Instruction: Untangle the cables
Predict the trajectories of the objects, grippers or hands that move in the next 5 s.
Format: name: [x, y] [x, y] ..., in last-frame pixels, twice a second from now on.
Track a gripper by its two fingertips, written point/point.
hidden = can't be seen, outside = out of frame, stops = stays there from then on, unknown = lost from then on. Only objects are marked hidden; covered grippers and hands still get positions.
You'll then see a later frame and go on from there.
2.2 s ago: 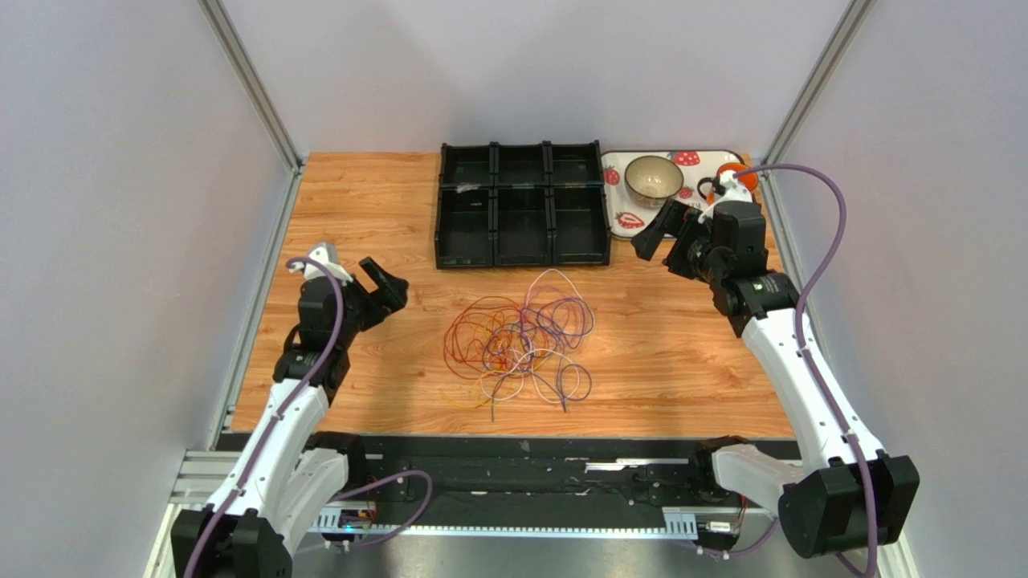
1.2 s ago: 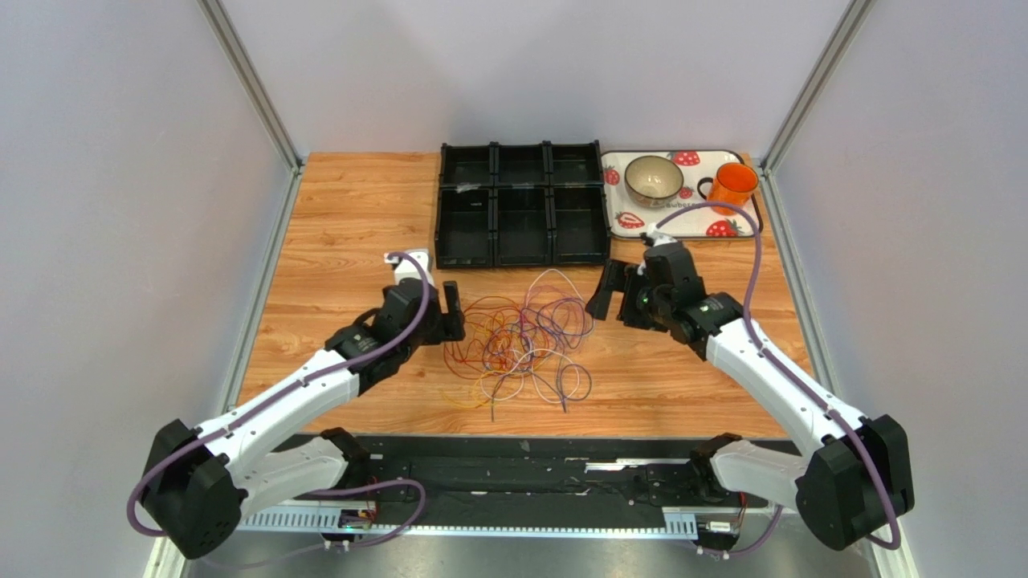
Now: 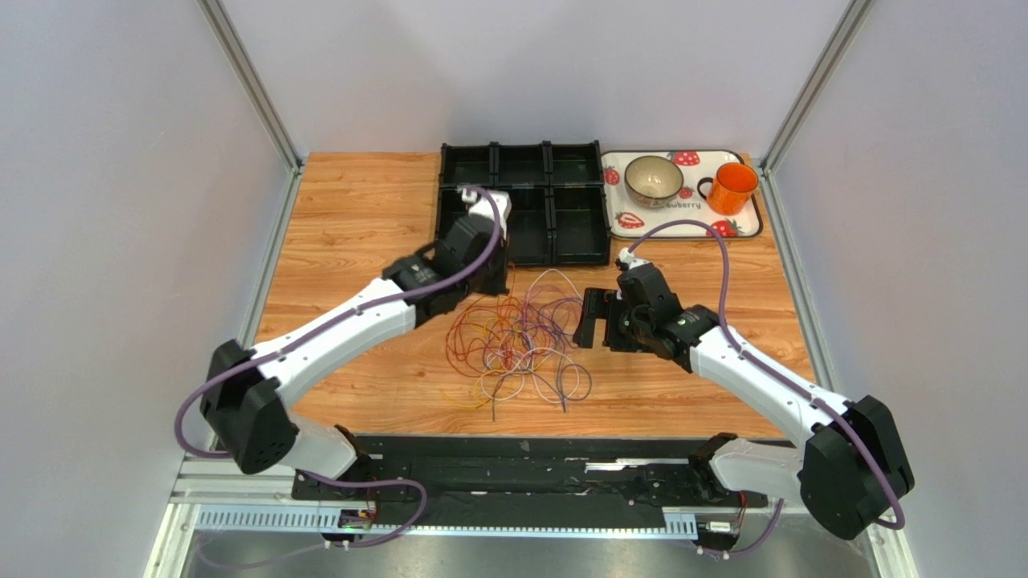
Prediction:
left gripper: [503, 284]/[506, 287] [520, 254]/[523, 257] [518, 311]/[523, 332] [510, 285]/[517, 328] [492, 290]/[500, 330] [489, 303]/[495, 337] [485, 318]/[490, 344] [485, 320]/[490, 345] [485, 320]/[490, 345] [485, 320]/[490, 345] [491, 304]/[499, 332]
right gripper: [589, 291]/[577, 340] [597, 286]/[586, 337] [596, 285]/[585, 337] [580, 279]/[567, 331] [556, 269]/[545, 320] [534, 268]/[528, 316] [521, 270]/[519, 315] [516, 271]/[515, 315] [514, 273]/[514, 313] [517, 297]/[518, 313] [525, 287]/[527, 294]

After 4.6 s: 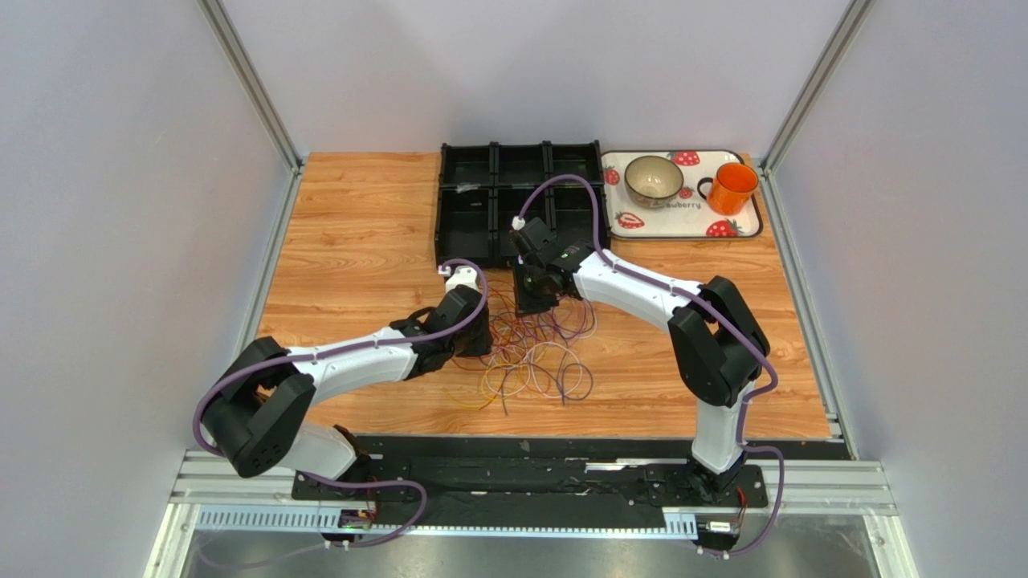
blue cable: [553, 323] [547, 310] [543, 298] [545, 240] [561, 149] [585, 109] [591, 128] [567, 145] [567, 176] [526, 123] [574, 128]
left gripper: [485, 320]/[490, 345] [493, 299]/[501, 328] [503, 283]/[513, 315] [512, 284]/[524, 314] [516, 283]/[532, 312] [515, 285]/[532, 314] [518, 279]/[537, 308] [489, 274]/[501, 304] [422, 290]/[435, 332] [339, 302]/[388, 324] [369, 299]/[392, 337]
right gripper: [519, 307]/[520, 313] [527, 282]/[528, 288] [536, 261]/[537, 268] [546, 213]/[547, 220] [574, 115]/[573, 122] [633, 34]/[631, 40] [609, 58]/[606, 64] [593, 62]/[590, 68] [548, 59]/[545, 64] [552, 1]/[549, 6] [557, 0]/[554, 0]

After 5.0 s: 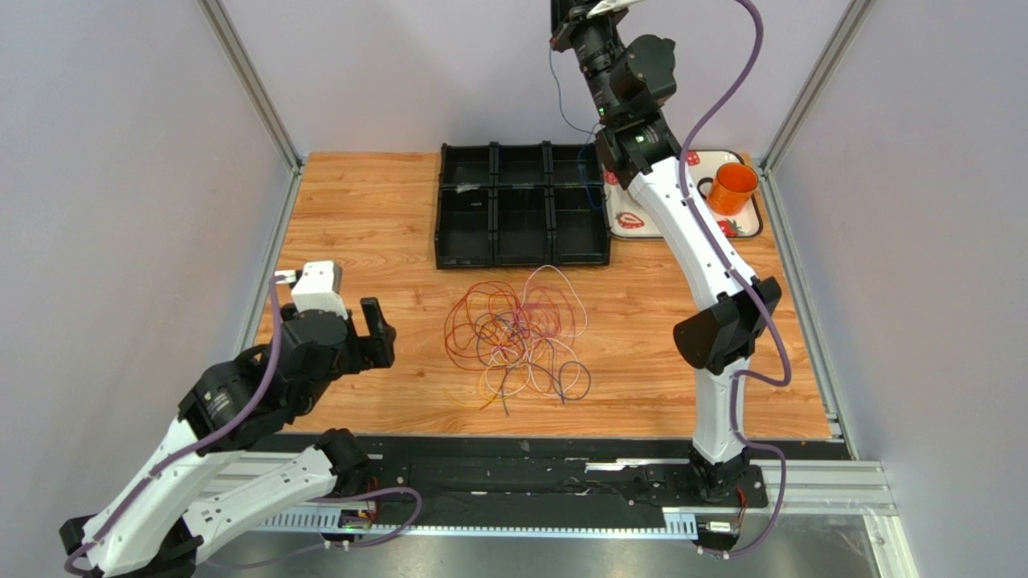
blue cable: [575, 128] [521, 111] [528, 134] [534, 151] [526, 151] [523, 163] stops
right gripper: [557, 0]/[554, 0] [543, 0]/[539, 0] [536, 12]/[533, 14] [530, 33]/[527, 36] [522, 84]/[519, 88] [520, 130]/[516, 136] [530, 123]/[520, 146] [560, 102]/[542, 144] [569, 114]/[551, 155] [565, 125]/[548, 166] [564, 134]/[549, 170]

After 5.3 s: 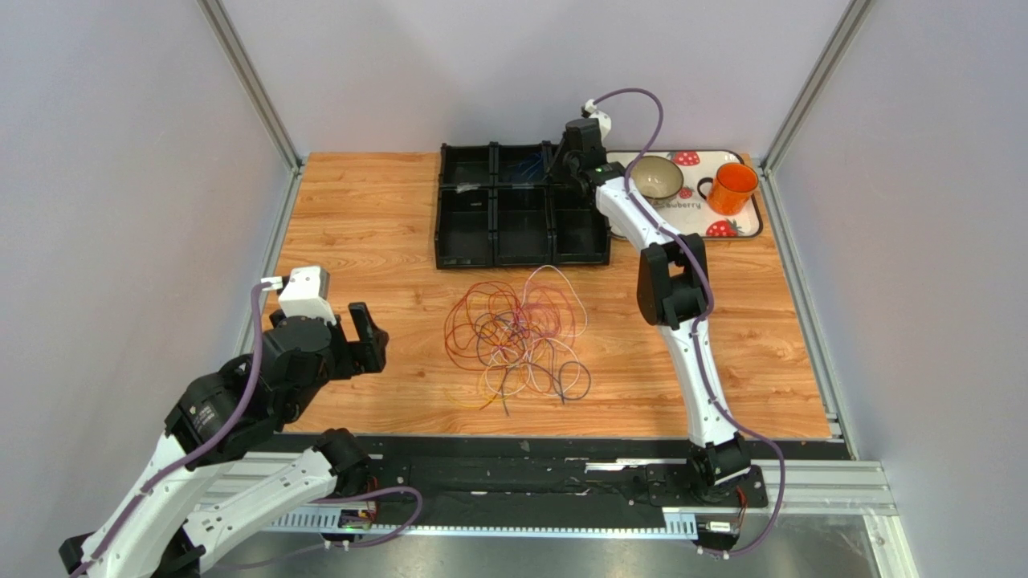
left gripper: [357, 303]/[385, 339] [357, 303]/[385, 339] [357, 303]/[385, 339] [357, 302]/[385, 339] [376, 296]/[396, 336] [432, 279]/[444, 322] [505, 293]/[502, 342] [520, 295]/[513, 344] [540, 309]/[525, 355] [546, 315]/[528, 350] [538, 320]/[531, 330]
right gripper: [562, 143]/[549, 173] [557, 154]/[551, 175] [521, 146]/[515, 177] [522, 133]/[512, 170] [540, 124]/[530, 167] [582, 172]/[568, 216] [607, 260]/[591, 307] [606, 280]/[591, 328] [602, 287]/[590, 335] [600, 290]/[589, 339] [598, 293]/[589, 343]

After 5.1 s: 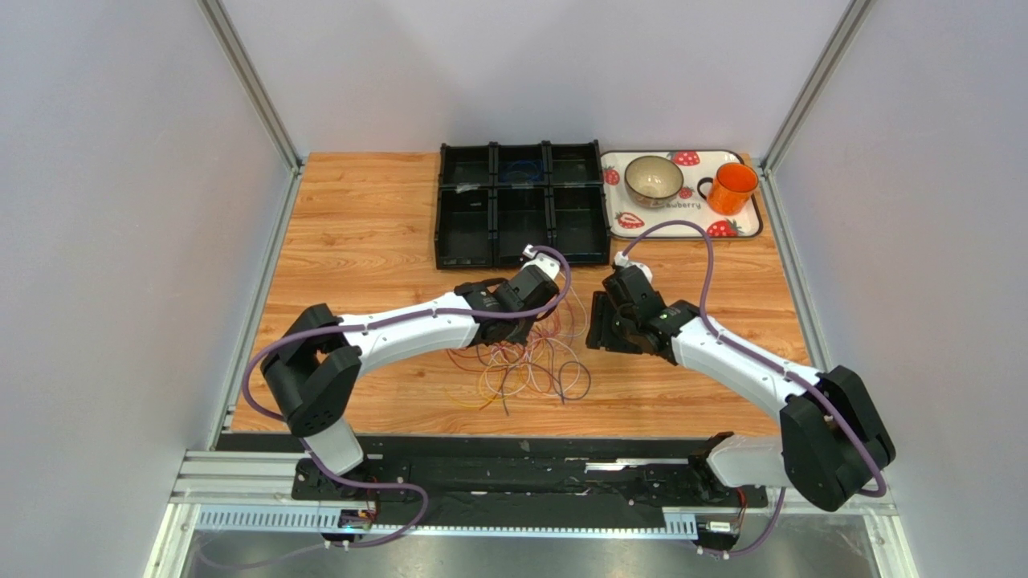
orange cable: [519, 321] [516, 315] [516, 245] [503, 316] [505, 314] [508, 307] [510, 307] [515, 306] [523, 302] [535, 294] [535, 294]
purple cable: [511, 344] [511, 342] [523, 320] [499, 355] [500, 351] [502, 348] [504, 348] [508, 344] [518, 337] [533, 326] [533, 326]
left gripper: [537, 321]/[532, 326] [533, 251]/[530, 254] [510, 120]/[508, 126] [528, 203]/[528, 210] [524, 217]/[526, 223] [533, 197]/[533, 203] [540, 197]/[540, 203] [525, 158]/[546, 192] [493, 141]/[535, 202] [462, 216]/[495, 265] [493, 243]/[521, 288]
right gripper: [598, 294]/[589, 344] [594, 291]/[586, 340] [594, 270]/[583, 318] [593, 271]/[580, 321] [579, 284]/[545, 322] [547, 281]/[510, 309] [530, 273]/[495, 293] [513, 273]/[495, 284] [509, 266]/[507, 272] [533, 248]/[532, 254] [533, 249]/[531, 255]

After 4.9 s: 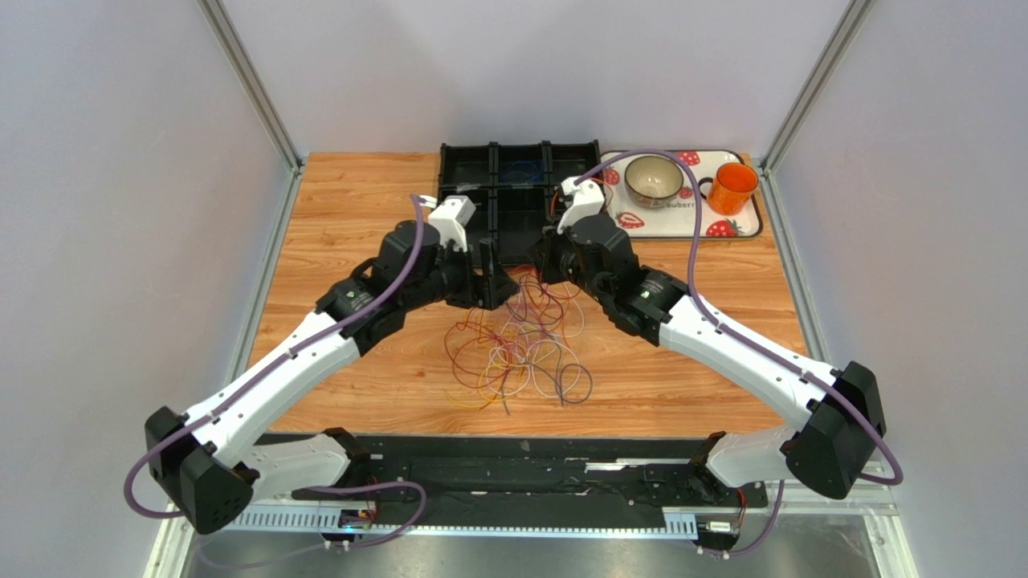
orange cable: [535, 294] [535, 293] [535, 286] [539, 268] [583, 286] [601, 257] [640, 174] [642, 113] [671, 133] [661, 182] [667, 308]
red cable: [496, 334] [496, 334] [493, 330] [488, 315] [505, 333] [508, 337] [512, 336] [517, 337] [523, 342] [531, 349] [540, 366]
purple cable: [533, 326] [533, 327] [527, 326] [518, 314] [556, 325] [556, 329] [559, 332] [559, 350] [563, 358] [567, 362] [575, 384]
left gripper: [487, 242]/[516, 289] [510, 253]/[530, 286] [504, 279]/[507, 284] [457, 262]/[457, 268] [412, 281]/[417, 293] [455, 267]/[487, 307] [527, 272]/[548, 310] [531, 312]/[539, 325] [529, 322]/[534, 330] [520, 285]/[527, 319] [562, 292]/[564, 332]
right gripper: [533, 249]/[532, 255] [535, 247]/[534, 253] [559, 234]/[558, 241] [607, 217]/[607, 223] [659, 196]/[659, 203] [642, 155]/[642, 162] [644, 86]/[642, 93] [674, 6]/[671, 12] [765, 0]/[762, 1] [724, 60]/[720, 64] [707, 162]/[704, 169]

